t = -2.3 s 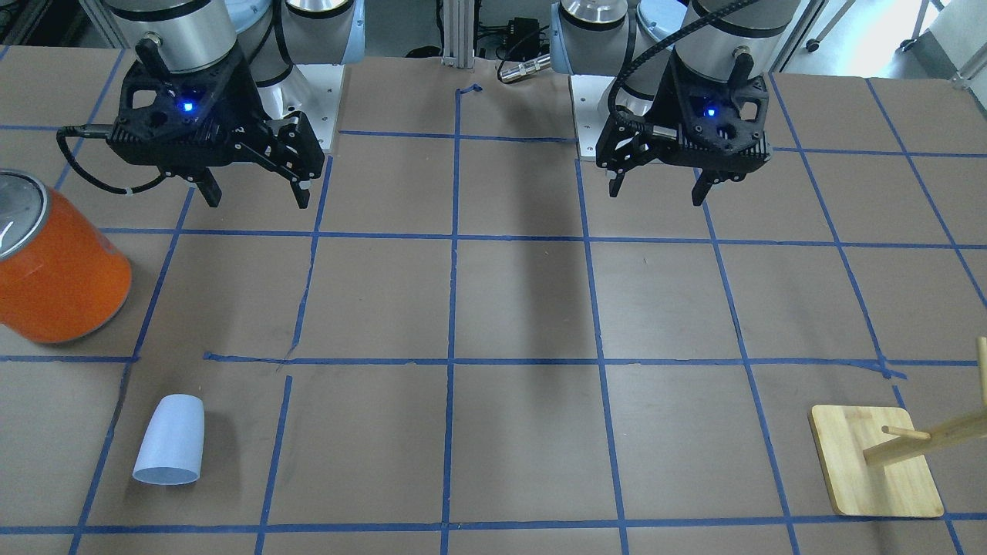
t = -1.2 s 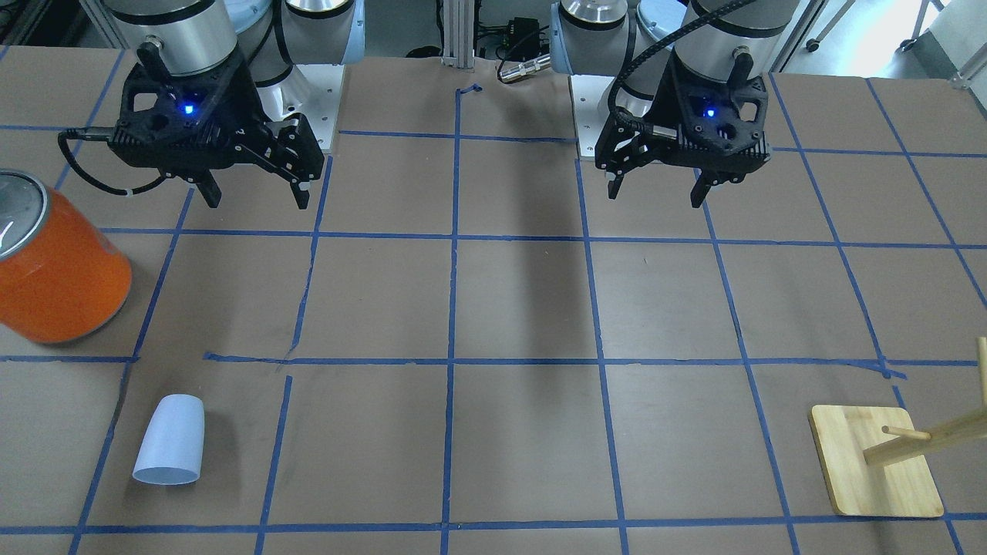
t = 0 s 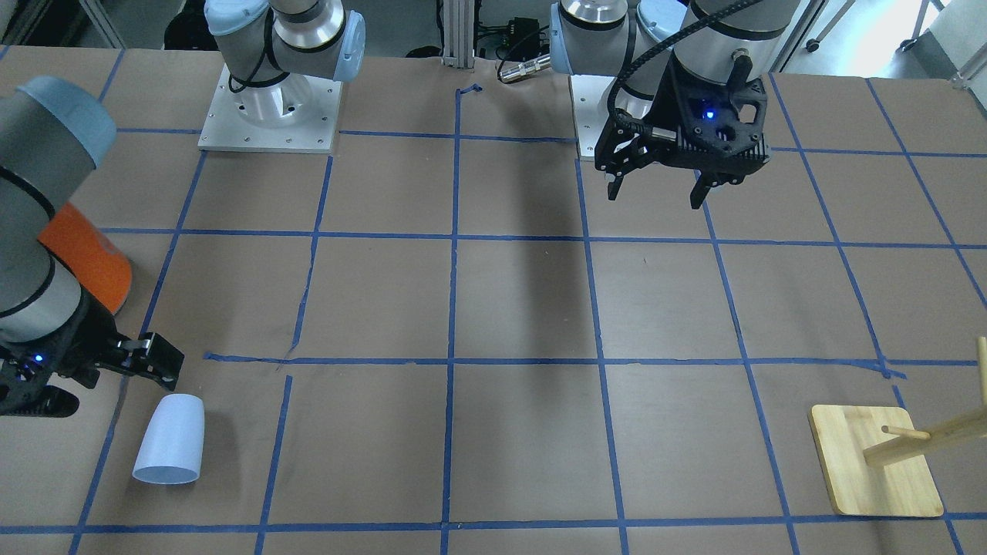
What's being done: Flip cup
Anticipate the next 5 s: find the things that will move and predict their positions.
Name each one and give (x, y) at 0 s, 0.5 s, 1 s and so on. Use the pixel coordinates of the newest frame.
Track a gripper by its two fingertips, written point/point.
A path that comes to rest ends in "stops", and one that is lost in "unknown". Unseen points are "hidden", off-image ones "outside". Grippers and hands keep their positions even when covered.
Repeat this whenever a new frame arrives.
light blue cup: (170, 441) (170, 441) (173, 441) (260, 422) (367, 398) (469, 375) (478, 379) (487, 384) (494, 388) stops
robot's left gripper: (690, 205)/(614, 197) (689, 205)/(614, 198) (690, 205)/(614, 197) (690, 205)/(614, 197) (692, 207)/(616, 199) (694, 208)/(618, 200) (695, 208)/(619, 200) (695, 208)/(620, 200) (694, 209)/(619, 201) (691, 212)/(617, 204) (665, 246)/(600, 232)
robot's right gripper: (170, 383)/(96, 380) (196, 449)/(130, 448) (206, 456)/(146, 458) (250, 446)/(193, 458) (429, 386)/(382, 417) (496, 355)/(474, 397) (495, 365)/(495, 408) (503, 360)/(507, 402) (500, 350)/(504, 399) (448, 283)/(435, 338) (311, 162)/(261, 213)

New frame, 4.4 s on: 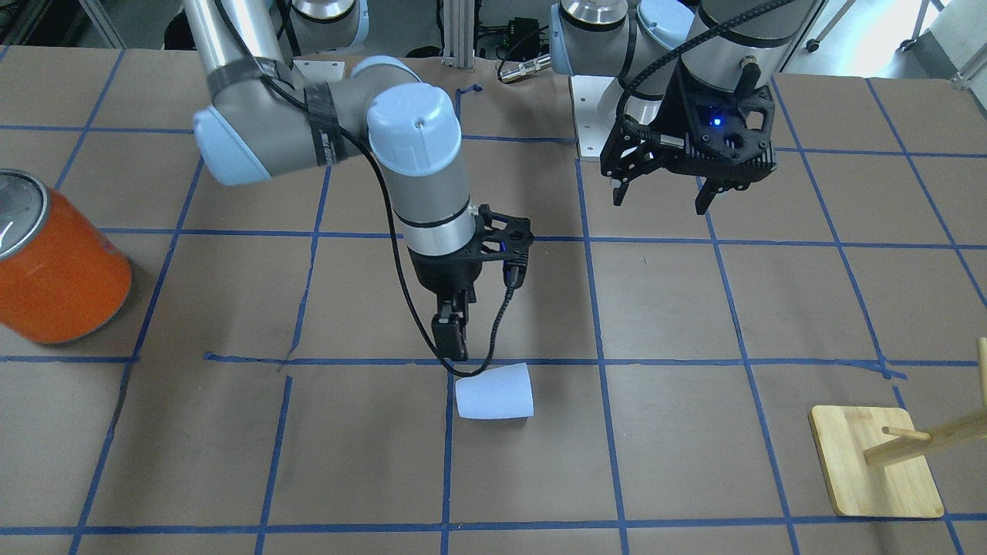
light blue cup: (495, 390) (495, 390) (495, 390) (495, 390) (495, 390) (495, 390) (495, 390) (492, 393) (484, 391) (473, 384) (540, 395)
robot's left gripper: (693, 210)/(619, 202) (672, 237)/(605, 225) (628, 295)/(572, 274) (600, 349)/(550, 328) (570, 384)/(527, 363) (543, 396)/(507, 376) (525, 388)/(493, 371) (501, 379)/(474, 372) (484, 382)/(478, 381) (470, 378)/(469, 378) (498, 389)/(496, 390)
robot's right gripper: (467, 303)/(459, 356) (329, 184)/(286, 238) (294, 131)/(221, 164) (288, 160)/(208, 161) (272, 182)/(192, 175) (275, 189)/(196, 178) (280, 197)/(201, 187) (293, 194)/(213, 191) stops

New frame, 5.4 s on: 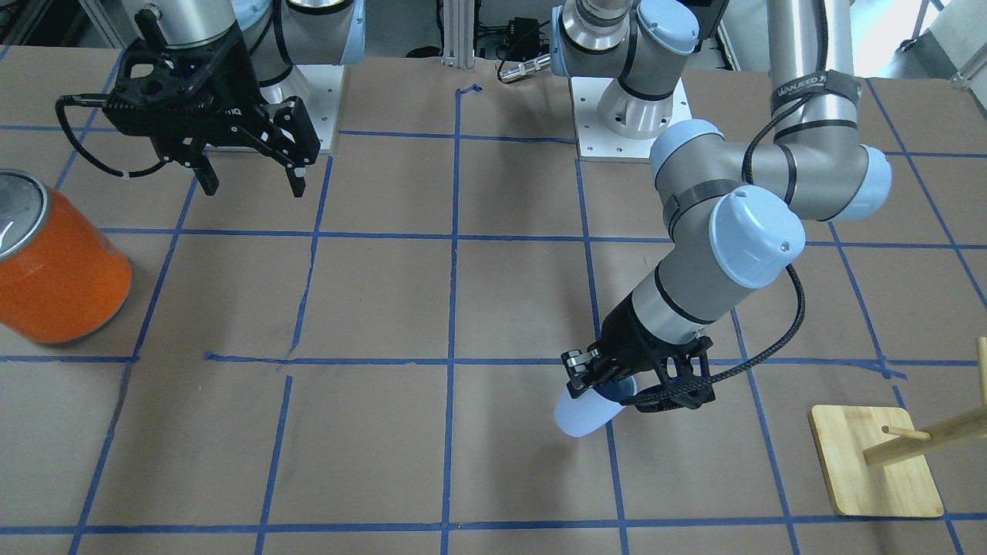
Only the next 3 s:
light blue cup: (594, 404) (666, 428) (713, 445) stops
robot's left gripper: (569, 393)/(567, 393) (669, 407)/(666, 407) (699, 434)/(695, 434) (696, 435)/(692, 434) (716, 435)/(669, 429) (702, 398)/(646, 390) (671, 309)/(608, 300)

